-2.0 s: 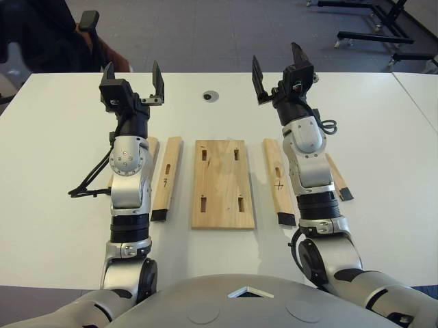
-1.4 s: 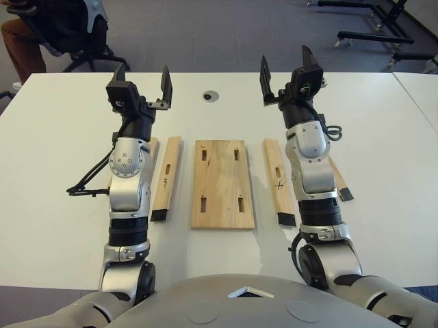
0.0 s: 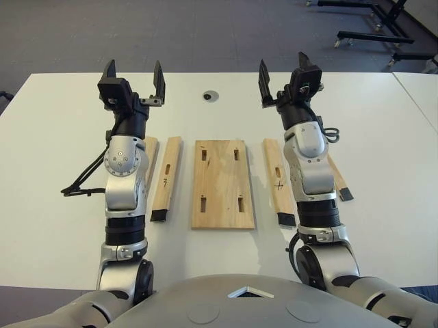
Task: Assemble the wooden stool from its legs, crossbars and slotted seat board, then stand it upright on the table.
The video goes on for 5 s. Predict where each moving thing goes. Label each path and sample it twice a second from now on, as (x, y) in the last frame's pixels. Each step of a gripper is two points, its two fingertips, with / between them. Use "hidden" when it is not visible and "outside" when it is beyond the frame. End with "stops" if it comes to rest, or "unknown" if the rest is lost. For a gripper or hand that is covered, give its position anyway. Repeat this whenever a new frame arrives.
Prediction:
short wooden crossbar: (335, 177) (335, 177) (335, 177) (335, 178) (296, 61) (226, 82) (197, 90) (196, 89) (200, 94) (149, 103) (128, 134)
left gripper: (113, 59)/(157, 60) (116, 73)/(161, 74) (119, 87)/(165, 87) (120, 84)/(167, 85) (151, 76)/(183, 68) (180, 74)/(203, 59) (193, 74)/(209, 59) (194, 72)/(203, 63) (198, 76)/(207, 68) (144, 87)/(153, 81) (125, 114)/(132, 114)
right gripper: (262, 59)/(300, 52) (292, 121)/(322, 115) (322, 182)/(345, 178) (330, 181)/(343, 179) (292, 77)/(308, 70) (229, 98)/(241, 86) (203, 106)/(212, 93) (200, 105)/(210, 92) (203, 109)/(213, 94) (214, 127)/(234, 96) (263, 78)/(297, 72)

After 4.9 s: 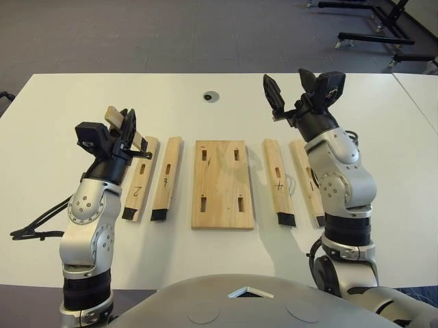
short wooden crossbar: (128, 130) (126, 152) (127, 156) (128, 154) (128, 152) (125, 153) (123, 154) (124, 157) (127, 157) (131, 157) (132, 156)
left gripper: (125, 109)/(133, 109) (123, 134)/(131, 134) (123, 138)/(131, 138) (124, 136)/(131, 136) (125, 135)/(132, 135) (122, 136)/(129, 135) (118, 137)/(126, 136) (120, 140)/(128, 139) (124, 141)/(132, 140) (122, 147)/(142, 144) (113, 110)/(136, 111)
right gripper: (265, 74)/(300, 68) (255, 90)/(288, 89) (248, 96)/(281, 93) (247, 100)/(281, 97) (247, 105)/(280, 100) stops

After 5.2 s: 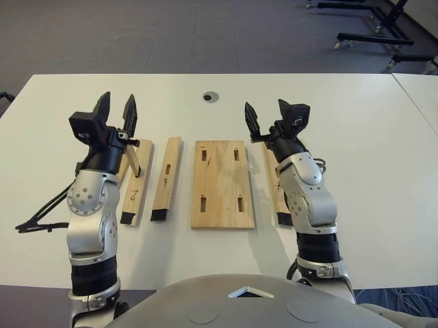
short wooden crossbar: (132, 156) (132, 156) (132, 159) (131, 159) (131, 159) (131, 159) (133, 159) (135, 159) (136, 158) (136, 158) (122, 140)
wooden leg marked 2: (136, 182) (136, 182) (136, 182) (136, 182) (136, 182) (136, 182) (138, 182) (141, 182) (142, 182) (142, 181) (135, 161)
left gripper: (109, 92)/(132, 94) (105, 55)/(130, 57) (121, 95)/(141, 96) (115, 86)/(135, 88) (84, 115)/(105, 117) (96, 165)/(115, 167) (120, 186)/(138, 186) (127, 191)/(144, 191) (129, 194)/(148, 194) (128, 192)/(147, 193) (122, 176)/(141, 174)
right gripper: (246, 102)/(279, 99) (248, 98)/(280, 97) (245, 98)/(277, 96) (244, 104)/(275, 102) (245, 111)/(277, 110) (245, 118)/(278, 115) (244, 120)/(276, 116) (243, 121)/(275, 116) (243, 119)/(274, 114) (242, 117)/(274, 113) (246, 110)/(279, 107)

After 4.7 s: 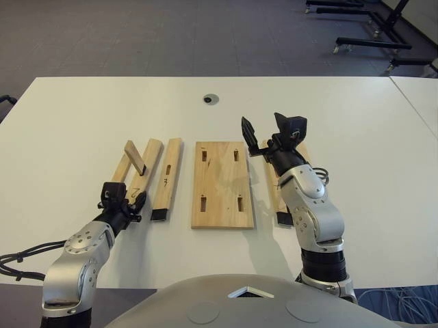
short wooden crossbar: (136, 158) (114, 128) (133, 68) (164, 74) (166, 87) (189, 97) (212, 107) (213, 118) (213, 123) (217, 132) (220, 131)
wooden leg marked 2: (141, 180) (131, 148) (187, 91) (225, 94) (224, 106) (237, 104) (249, 103) (249, 112) (249, 118) (255, 125) (257, 125)
left gripper: (127, 191)/(145, 191) (118, 165)/(138, 163) (167, 125)/(183, 129) (194, 134)/(208, 143) (196, 141)/(209, 151) (189, 140)/(203, 150) (183, 138)/(196, 149) (187, 137)/(202, 150) (192, 137)/(207, 152) stops
right gripper: (242, 116)/(274, 113) (249, 107)/(281, 104) (259, 62)/(249, 60) (236, 50)/(222, 49) (229, 43)/(218, 42) (228, 63)/(226, 54) (228, 83)/(235, 67) (227, 98)/(233, 80) (230, 106)/(234, 88) (238, 118)/(240, 100) (242, 117)/(242, 102)

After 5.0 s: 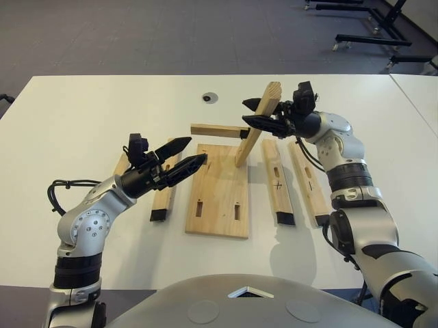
short wooden crossbar: (220, 131) (222, 125) stops
wooden leg marked 1: (311, 182) (311, 182) (311, 182) (311, 182) (312, 182) (305, 160) (281, 105) (250, 73) (194, 133) (194, 138) (196, 145)
left gripper: (191, 138)/(207, 154) (190, 137)/(206, 152) (180, 132)/(199, 147) (139, 124)/(174, 129) (121, 121)/(164, 121) (136, 116)/(172, 120) (158, 99)/(182, 116) (182, 90)/(196, 119) (211, 113)/(222, 148) (211, 119)/(216, 139) (210, 128)/(214, 141)
right gripper: (242, 117)/(242, 102) (252, 117)/(254, 99) (295, 87)/(303, 75) (307, 122)/(329, 116) (301, 170)/(324, 166) (295, 164)/(314, 158) (274, 126)/(293, 108) (249, 107)/(266, 80) (209, 163)/(214, 137) (207, 166)/(214, 141) (207, 170)/(213, 147)

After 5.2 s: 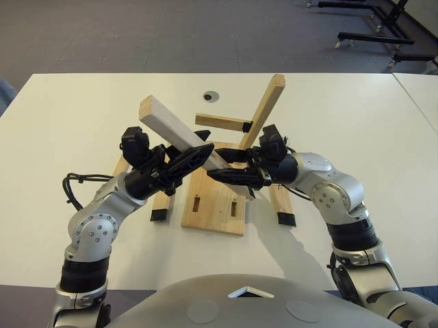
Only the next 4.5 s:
short wooden crossbar: (223, 122) (223, 122) (223, 122) (224, 123) (227, 124) (226, 131) (218, 144) (213, 151) (216, 152) (217, 153)
wooden leg marked 2: (259, 120) (259, 120) (259, 120) (261, 120) (264, 121) (262, 127) (254, 135) (251, 140) (253, 141) (254, 141)
wooden leg marked 1: (196, 149) (196, 150) (176, 131) (167, 124) (176, 136) (173, 144) (168, 152) (166, 154) (171, 150) (173, 149)
slotted wooden seat board: (217, 187) (217, 187) (217, 187) (218, 188) (219, 188) (222, 196) (224, 210) (224, 217) stops
left gripper: (210, 132)/(214, 145) (201, 130)/(205, 140) (184, 116)/(192, 129) (177, 112)/(188, 128) (188, 124)/(195, 143) (189, 135)/(192, 155) (185, 145)/(186, 164) (182, 147)/(183, 164) (186, 144)/(186, 160) (189, 143)/(188, 159)
right gripper: (207, 173)/(213, 150) (218, 161)/(217, 137) (255, 129)/(247, 92) (272, 112)/(260, 67) (259, 117)/(248, 70) (256, 116)/(245, 69) (261, 115)/(249, 68) (260, 121)/(246, 74) (256, 129)/(241, 80) (263, 102)/(262, 70)

